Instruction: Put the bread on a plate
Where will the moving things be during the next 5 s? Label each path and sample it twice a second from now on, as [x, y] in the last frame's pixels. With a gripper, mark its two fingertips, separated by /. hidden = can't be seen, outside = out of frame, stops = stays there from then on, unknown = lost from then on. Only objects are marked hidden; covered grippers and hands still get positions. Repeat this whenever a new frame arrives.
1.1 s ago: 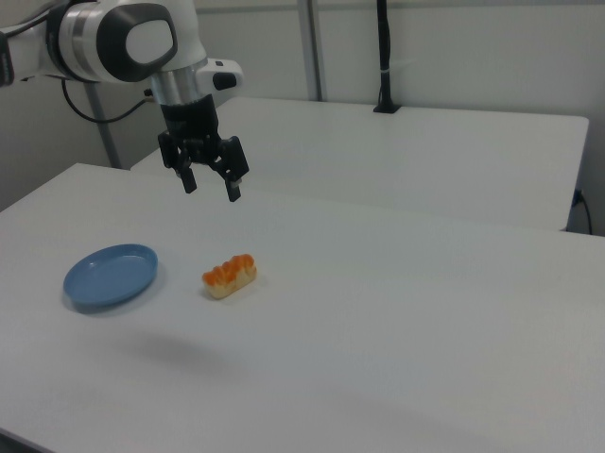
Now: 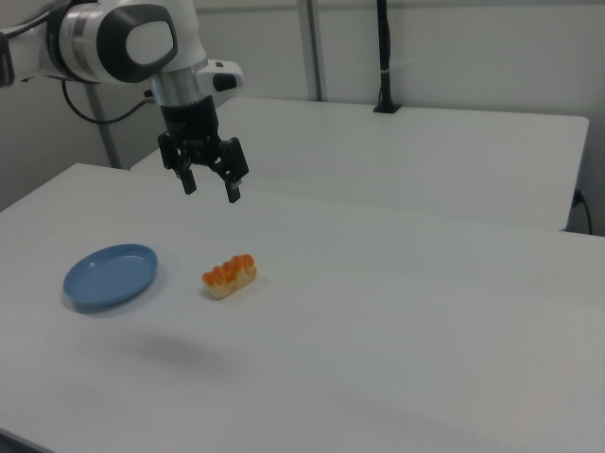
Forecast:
orange-topped bread: [230, 277] [230, 277] [230, 277] [230, 277] [228, 275] [227, 274] [229, 275] [224, 259] [179, 246] [141, 250] [121, 264]
gripper: [233, 200]/[193, 193] [228, 202]/[191, 191] [230, 220]/[203, 204] [229, 249]/[208, 230] [237, 276]/[216, 259] [237, 284]/[217, 270] [234, 288]/[218, 277] [230, 274]/[224, 269] [182, 253]/[175, 249] [131, 244]/[124, 241] [123, 257]/[110, 251]

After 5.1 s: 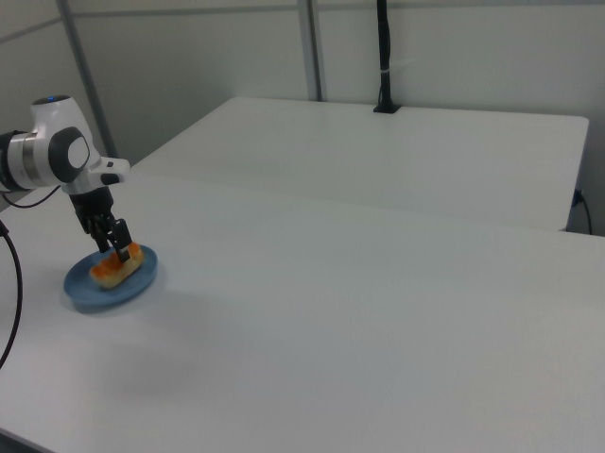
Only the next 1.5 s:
gripper: [123, 259]/[106, 252] [124, 255]/[101, 245] [160, 209]/[132, 201] [230, 198]/[194, 191]

